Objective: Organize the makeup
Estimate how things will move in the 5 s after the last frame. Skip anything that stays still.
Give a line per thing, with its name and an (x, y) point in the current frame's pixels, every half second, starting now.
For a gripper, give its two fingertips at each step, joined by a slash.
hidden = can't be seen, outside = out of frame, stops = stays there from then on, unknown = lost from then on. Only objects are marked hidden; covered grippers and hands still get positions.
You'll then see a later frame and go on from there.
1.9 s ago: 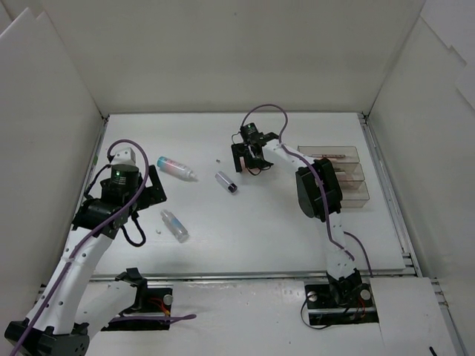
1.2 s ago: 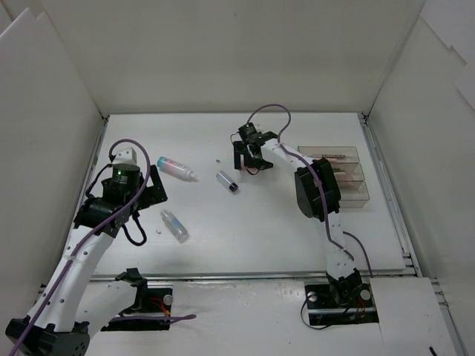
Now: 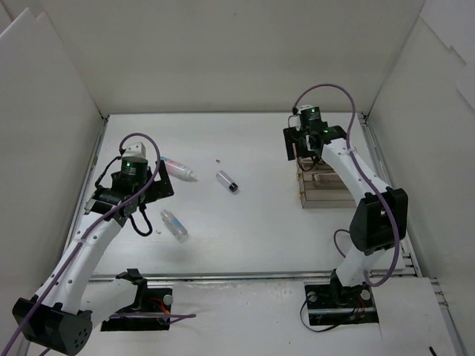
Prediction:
small pink box: (299, 151) (318, 163) (318, 167) (315, 170) (311, 174) stops
clear bottle with blue label: (174, 225) (174, 225) (174, 225) (174, 225) (174, 225) (174, 225) (174, 225) (174, 225) hidden (217, 166) (230, 162)
robot's left gripper: (144, 194)/(170, 187) (144, 193)/(171, 185) (144, 193)/(170, 185) (145, 194)/(171, 186) (149, 208)/(174, 199) (159, 223)/(178, 212) (166, 229)/(182, 219) (174, 230)/(179, 227) (184, 195)/(192, 194) (216, 173)/(223, 178) (231, 168)/(236, 175)
robot's right gripper: (290, 156)/(308, 152) (311, 168)/(328, 167) (311, 171)/(328, 170) (310, 168)/(332, 168) (296, 156)/(321, 156) (271, 149)/(294, 149) (285, 154)/(311, 157) (280, 162)/(306, 161) (266, 168)/(287, 164) (242, 157)/(259, 149) (233, 161)/(248, 152)

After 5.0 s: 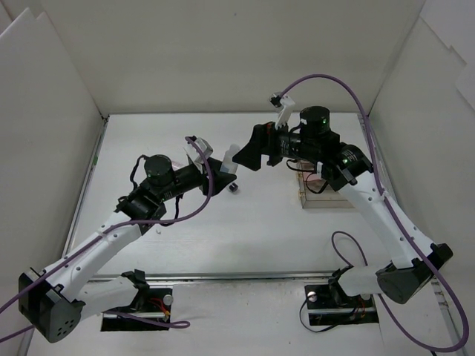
clear bottle with blue label: (230, 162) (234, 165) (233, 165) (282, 170) hidden (315, 190) stops
robot's left gripper: (230, 168)/(236, 175) (235, 170)/(240, 178) (233, 172)/(239, 180) (211, 162)/(233, 178) (181, 180)/(206, 182) (179, 185)/(205, 184) (179, 186)/(204, 185) (179, 186)/(204, 185) (180, 187)/(206, 186) (198, 175)/(221, 176) (208, 164)/(219, 184)
robot's right gripper: (233, 160)/(249, 152) (224, 167)/(237, 160) (228, 171)/(234, 167) (270, 165)/(279, 163) (316, 183)/(326, 183) (313, 178)/(322, 179) (309, 183)/(318, 184) (307, 187)/(317, 188) (305, 184)/(324, 187) (309, 158)/(333, 160) (306, 170)/(329, 170)

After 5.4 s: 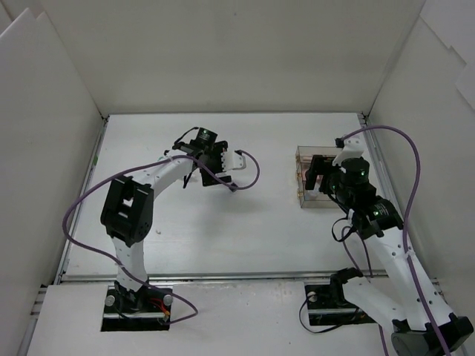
small bottle with black cap: (226, 182) hidden hidden hidden (234, 162) (246, 163) (253, 166) (254, 168) (259, 170) (298, 171) (334, 177)
robot's left gripper: (217, 160)/(219, 181) (225, 165)/(222, 184) (230, 178)/(227, 190) (230, 189)/(230, 195) (235, 166)/(238, 173) (252, 163)/(255, 169) (257, 165)/(260, 173) (257, 168)/(260, 176) (254, 164)/(259, 180) (219, 154)/(239, 175) (169, 168)/(196, 173)
robot's right gripper: (306, 173)/(329, 174) (307, 180)/(331, 180) (308, 184)/(332, 183) (304, 185)/(328, 184) (292, 173)/(314, 172) (263, 158)/(280, 159) (250, 164)/(265, 164) (250, 168)/(257, 167) (252, 169)/(258, 169) (296, 157)/(304, 156) (334, 174)/(342, 176)

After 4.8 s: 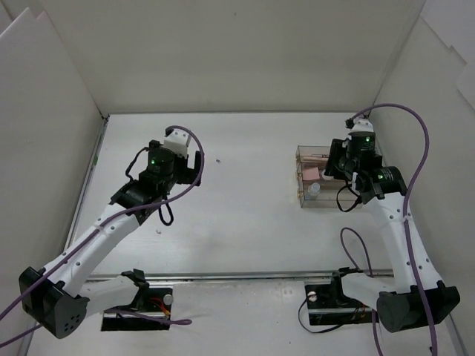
small bottle with black cap: (331, 171) (338, 185) (333, 188) (329, 189) stops
pink and teal bottle: hidden (176, 169) (176, 169) (176, 169) (176, 169) (176, 169) (176, 169) (176, 169) (176, 169) (177, 169) (189, 161)
robot's left gripper: (175, 160)/(203, 167) (168, 171)/(195, 177) (167, 172)/(194, 178) (166, 173)/(194, 179) (167, 175)/(193, 180) (153, 169)/(181, 170) (146, 144)/(170, 148) (163, 148)/(173, 168) (171, 159)/(173, 179) (177, 166)/(177, 176) (187, 165)/(190, 172)
robot's right gripper: (327, 166)/(335, 168) (334, 181)/(342, 184) (329, 182)/(336, 185) (326, 185)/(333, 187) (322, 186)/(337, 191) (336, 167)/(355, 174) (321, 169)/(341, 175) (319, 173)/(340, 179) (317, 174)/(337, 179) (315, 175)/(335, 180) (307, 169)/(327, 172)

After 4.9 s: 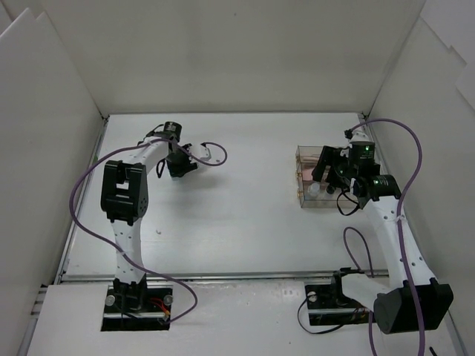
pink and teal bottle: (180, 166) (222, 142) (244, 156) (251, 160) (254, 162) (260, 164) (301, 158) (356, 166) (355, 183) (353, 179) (352, 179)
robot's left gripper: (183, 167)/(185, 175) (214, 142)/(219, 150) (237, 159)/(241, 168) (246, 163)/(250, 174) (248, 164)/(251, 175) (245, 157)/(253, 183) (217, 150)/(235, 172) (173, 152)/(201, 159) (156, 171)/(185, 174) (161, 172)/(189, 176) (162, 173)/(190, 177)
robot's right gripper: (312, 173)/(332, 178) (279, 152)/(301, 153) (249, 159)/(270, 158) (245, 160)/(265, 158) (247, 165)/(259, 165) (248, 166)/(257, 166) (293, 159)/(304, 159) (355, 162)/(368, 165) (353, 179)/(364, 182) (349, 173)/(359, 177) (348, 172)/(358, 176)

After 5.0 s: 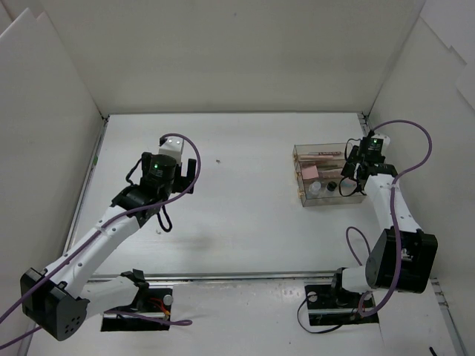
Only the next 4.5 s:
pink and teal bottle: (352, 179) (351, 187) stops
robot's left gripper: (162, 173)/(190, 177) (163, 173)/(191, 177) (164, 173)/(192, 177) (165, 173)/(193, 178) (166, 174)/(193, 178) (163, 172)/(191, 175) (138, 155)/(169, 154) (133, 154)/(165, 152) stops
robot's right gripper: (348, 173)/(358, 177) (347, 185)/(357, 189) (346, 187)/(356, 192) (344, 188)/(354, 192) (341, 184)/(362, 193) (353, 154)/(382, 165) (360, 172)/(392, 182) (361, 180)/(395, 189) stops

